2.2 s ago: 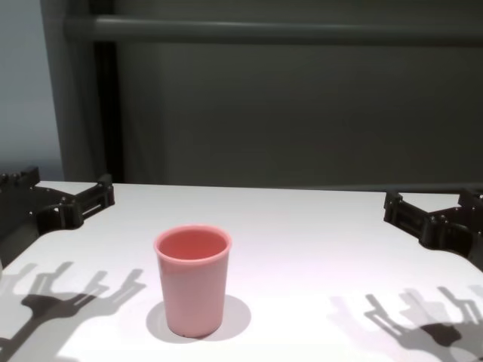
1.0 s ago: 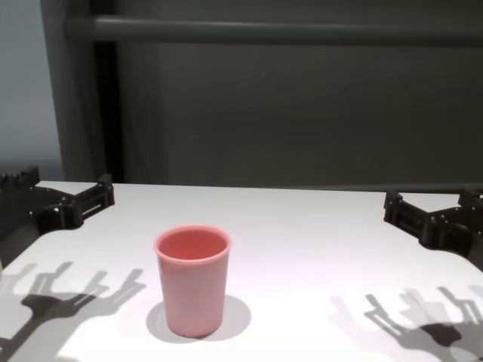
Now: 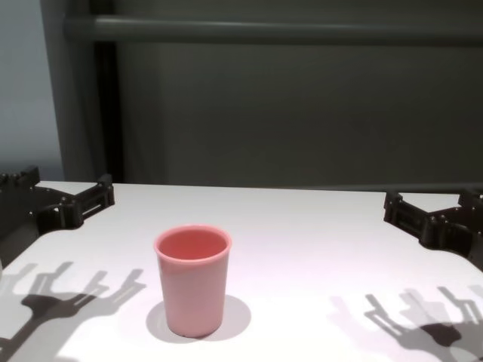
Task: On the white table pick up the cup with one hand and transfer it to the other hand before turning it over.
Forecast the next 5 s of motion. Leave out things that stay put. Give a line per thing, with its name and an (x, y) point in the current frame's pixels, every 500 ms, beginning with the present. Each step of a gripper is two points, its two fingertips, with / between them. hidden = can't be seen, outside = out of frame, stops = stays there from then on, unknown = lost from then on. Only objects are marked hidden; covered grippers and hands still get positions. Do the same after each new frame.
robot's left gripper: (40, 174)/(106, 181) (40, 174)/(106, 181) (40, 174)/(106, 181) (40, 174)/(106, 181) (40, 174)/(106, 181) (40, 174)/(106, 181) (40, 173)/(107, 180) (36, 164)/(101, 177) (41, 141)/(100, 172) (65, 126)/(110, 178) (82, 122)/(110, 188)

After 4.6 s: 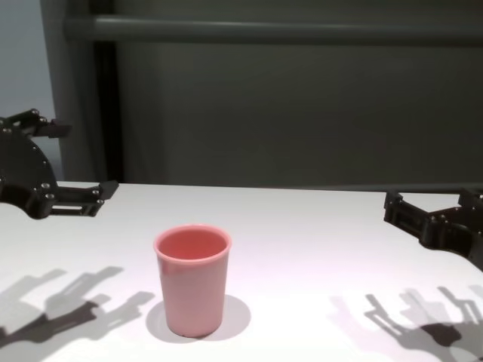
robot's left gripper: (69, 124)/(111, 179) (86, 124)/(109, 192) (102, 154)/(100, 230) (128, 185)/(106, 262) (159, 199)/(126, 276) (180, 207)/(139, 282) (193, 225)/(146, 298) (202, 246)/(151, 316) (206, 261)/(155, 328) (203, 272)/(161, 327) (196, 285)/(171, 317)

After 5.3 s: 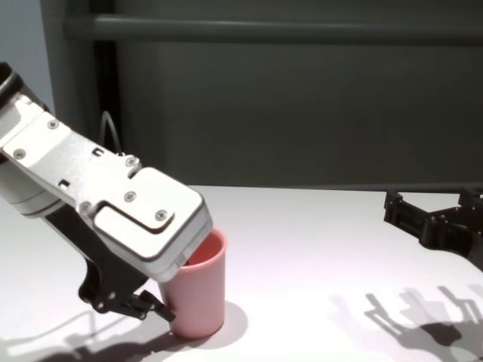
pink plastic cup: (192, 283) (190, 284) (216, 229) (229, 180) (241, 127) (255, 88) (276, 68) (299, 60) (312, 57) stops
robot's left gripper: (191, 291)/(176, 311) (191, 291)/(185, 300) (210, 259)/(208, 264) (232, 209)/(231, 214) (250, 151)/(251, 156) (267, 107)/(268, 111) (290, 82)/(292, 85) (315, 71)/(317, 73) (327, 69)/(328, 71) stops

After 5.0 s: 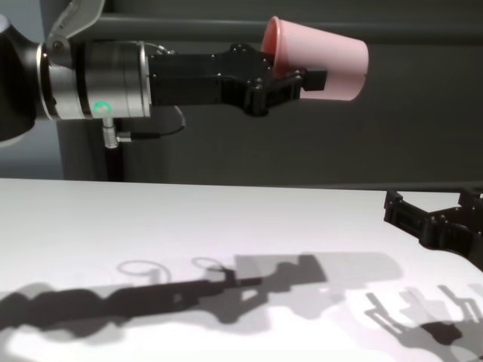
robot's right gripper: (395, 192)/(465, 191) (395, 190)/(466, 190) (405, 164)/(476, 167) (417, 114)/outside (443, 64)/outside (473, 37)/outside (480, 29)/(471, 99) (467, 33)/(446, 103) (444, 37)/(421, 105) (419, 38)/(397, 103) (399, 37)/(378, 100)

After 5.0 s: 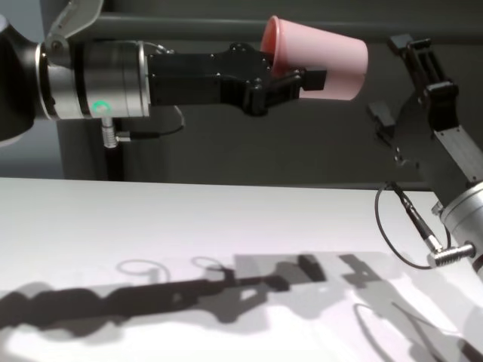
robot's right gripper: (399, 37)/(378, 100) (391, 34)/(369, 96) (385, 34)/(363, 96) (377, 33)/(355, 94) (367, 36)/(345, 96) (353, 34)/(332, 94) (344, 32)/(324, 93) (337, 32)/(317, 92) (337, 31)/(318, 92) (342, 27)/(322, 88) (346, 23)/(324, 85)

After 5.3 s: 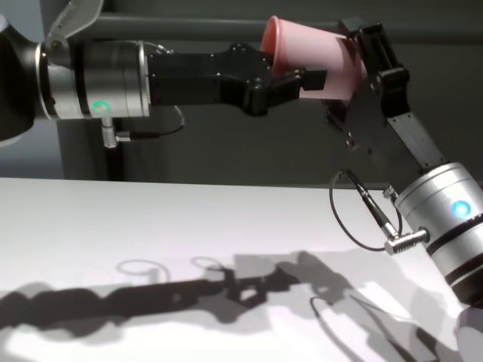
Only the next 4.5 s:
robot's left gripper: (327, 71)/(329, 73) (327, 71)/(328, 74) (327, 71)/(328, 74) (327, 71)/(328, 74) (328, 69)/(332, 75) (323, 67)/(336, 84) (293, 71)/(315, 101) (240, 75)/(269, 108) (173, 85)/(214, 111) (98, 98)/(152, 113)

